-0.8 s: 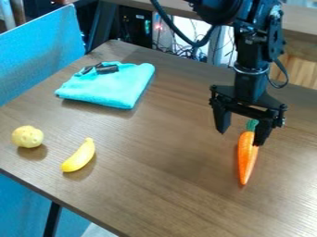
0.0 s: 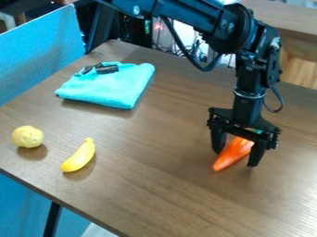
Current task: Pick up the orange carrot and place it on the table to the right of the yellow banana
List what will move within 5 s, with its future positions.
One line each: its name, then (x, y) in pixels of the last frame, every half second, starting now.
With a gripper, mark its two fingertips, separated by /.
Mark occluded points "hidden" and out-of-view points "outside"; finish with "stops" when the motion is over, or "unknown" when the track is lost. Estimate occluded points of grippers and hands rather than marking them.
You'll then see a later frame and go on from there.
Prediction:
orange carrot: (238, 149) (239, 151) (240, 152) (219, 152) (188, 156) (159, 162) (144, 168) (135, 174) (134, 175) (133, 174) (129, 174)
black robot gripper: (217, 153)/(252, 166) (223, 156)/(252, 167) (226, 159)/(249, 169) (205, 160)/(226, 171) (174, 165)/(196, 176) (145, 171)/(166, 181) (129, 178)/(152, 187) (119, 184)/(143, 192) (117, 185)/(145, 192) (115, 184)/(150, 190) (113, 135)/(148, 140)

